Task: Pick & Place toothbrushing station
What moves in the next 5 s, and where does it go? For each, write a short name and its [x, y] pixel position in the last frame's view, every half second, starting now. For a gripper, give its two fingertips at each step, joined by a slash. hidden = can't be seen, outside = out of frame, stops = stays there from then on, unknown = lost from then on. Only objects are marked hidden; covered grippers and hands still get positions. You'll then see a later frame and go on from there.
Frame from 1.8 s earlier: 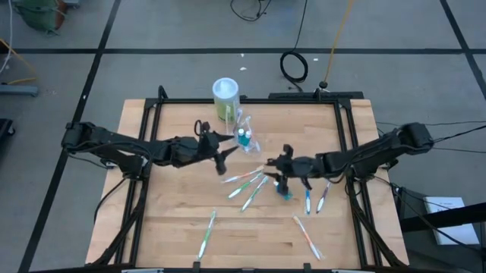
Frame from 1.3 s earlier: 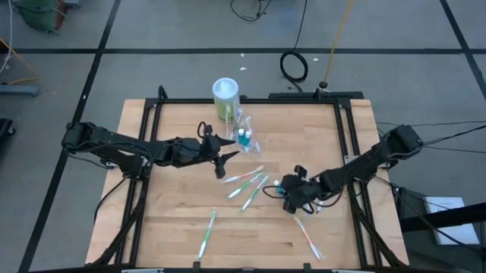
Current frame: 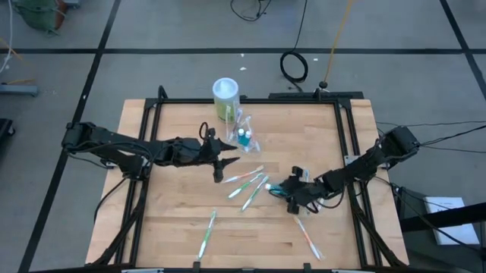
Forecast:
small blue mouthwash bottle: [276, 189] [265, 167] [262, 162] [261, 160] [260, 161] [251, 151] [237, 137] [236, 138] [237, 140] stops
robot's left gripper: [238, 149]/[240, 158] [242, 164]/[245, 170] [251, 159]/[255, 163] [253, 158]/[256, 163] [254, 159]/[255, 162] [237, 160]/[239, 163] [228, 134]/[231, 138] [233, 136]/[235, 140] [233, 128]/[237, 136] [226, 123]/[230, 129] [222, 118]/[226, 123]
robot's right gripper: [277, 194]/[278, 186] [264, 166]/[266, 159] [263, 167]/[264, 160] [261, 164]/[263, 156] [261, 165]/[263, 156] [263, 169]/[265, 158] [263, 167]/[266, 156] [263, 167]/[266, 156] [263, 167]/[266, 156] [280, 164]/[284, 154] [303, 181]/[310, 175]

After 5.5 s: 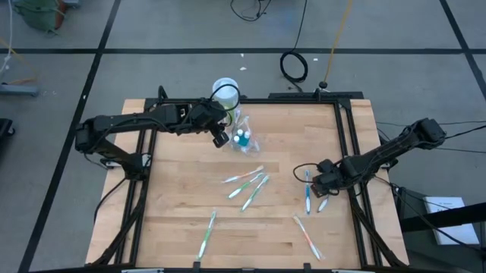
purple toothbrush: [327, 196] [328, 197] [329, 198] [314, 183] [288, 156] [268, 142] [257, 137] stops
robot's left gripper: [223, 118]/[226, 124] [223, 118]/[226, 124] [224, 118]/[227, 123] [225, 116]/[228, 122] [225, 114]/[228, 120] [223, 117]/[226, 124] [223, 120]/[226, 126] [210, 151]/[213, 156] [206, 203]/[208, 208] [205, 213]/[208, 218] [210, 215]/[215, 223]
robot's right gripper: [323, 188]/[332, 183] [328, 200]/[338, 196] [330, 190]/[338, 188] [322, 184]/[323, 184] [290, 155]/[290, 155] [264, 133]/[264, 133] [258, 134]/[258, 134] [258, 137]/[259, 136] [256, 140]/[261, 133] stops

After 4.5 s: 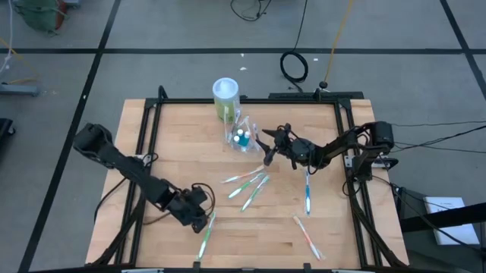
green toothbrush: [207, 236] [206, 230] [205, 224] [213, 182] [230, 122] [236, 122] [235, 124] stops
robot's left gripper: [205, 213]/[208, 218] [210, 215]/[215, 223] [211, 216]/[213, 219] [223, 171]/[223, 172] [230, 113]/[230, 113] [235, 115]/[235, 115] [230, 121]/[233, 124] [222, 119]/[232, 126] [227, 131]/[234, 138] [237, 146]/[241, 154] [236, 174]/[237, 181]
robot's right gripper: [256, 139]/[262, 131] [256, 139]/[262, 130] [256, 139]/[262, 131] [256, 141]/[262, 132] [256, 142]/[262, 133] [255, 151]/[259, 142] [255, 154]/[259, 145] [266, 158]/[271, 150] [289, 186]/[294, 182] [291, 189]/[297, 184] [286, 178]/[291, 172]

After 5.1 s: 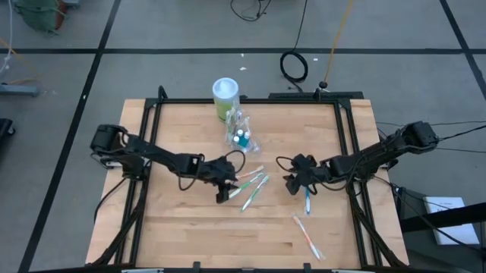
green toothbrush: [245, 185] [245, 185] [246, 185] [253, 174] [260, 164] [260, 165] [263, 155] [267, 143] [266, 139] stops
robot's left gripper: [237, 180]/[238, 187] [248, 184]/[248, 193] [242, 184]/[243, 189] [252, 170]/[252, 172] [258, 166]/[258, 168] [258, 163]/[258, 165] [257, 162]/[258, 168] [252, 149]/[255, 160] [249, 142]/[252, 152] stops
robot's right gripper: [283, 177]/[288, 171] [278, 177]/[283, 170] [277, 177]/[281, 170] [270, 178]/[272, 169] [258, 164]/[260, 156] [259, 162]/[259, 158] [258, 163]/[258, 163] [268, 144]/[268, 144] [269, 134]/[269, 134] [265, 136]/[267, 133] [264, 139]/[268, 131]

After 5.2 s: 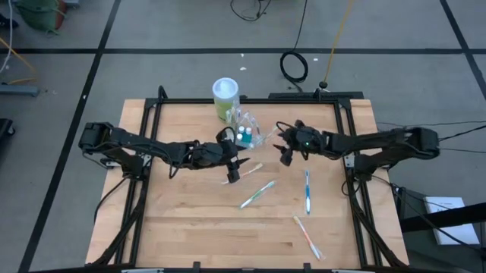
blue toothbrush: [308, 192] [308, 192] [305, 191] [303, 190] [302, 190] [290, 181] [280, 169] [269, 162] [262, 159] [253, 151] [237, 134]
robot's left gripper: [246, 148]/[249, 158] [247, 154]/[250, 164] [247, 155]/[250, 164] [247, 155]/[249, 164] [247, 155]/[249, 164] [247, 155]/[249, 164] [254, 151]/[257, 161] [264, 155]/[265, 165] [264, 154]/[265, 162] [263, 158]/[264, 159] [247, 136]/[247, 137]
robot's right gripper: [273, 144]/[277, 135] [302, 179]/[307, 172] [307, 181]/[312, 176] [299, 180]/[302, 176] [295, 182]/[298, 177] [290, 183]/[290, 182] [279, 166]/[279, 166] [269, 160]/[269, 159] [260, 155]/[260, 155] [260, 156]/[260, 154] [270, 160]/[271, 151]

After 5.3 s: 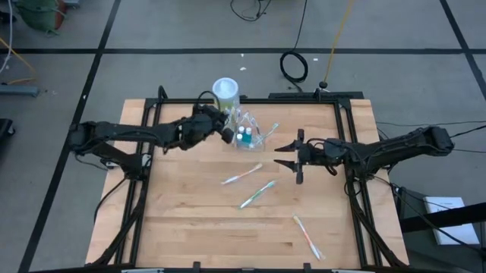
robot's left gripper: [228, 113]/[228, 113] [230, 120]/[231, 121] [223, 124]/[228, 128] [223, 130]/[228, 137] [228, 139]/[232, 147] [229, 142]/[232, 150] [229, 142]/[232, 150] [229, 142]/[232, 150] [229, 141]/[232, 151] [237, 172]/[238, 180] [249, 187]/[251, 194]
robot's right gripper: [275, 159]/[275, 150] [274, 159]/[275, 151] [274, 161]/[275, 153] [262, 180]/[263, 173] [261, 191]/[263, 188] [262, 190]/[265, 190] [265, 189]/[269, 190] [267, 180]/[272, 182] [265, 177]/[267, 178] stops

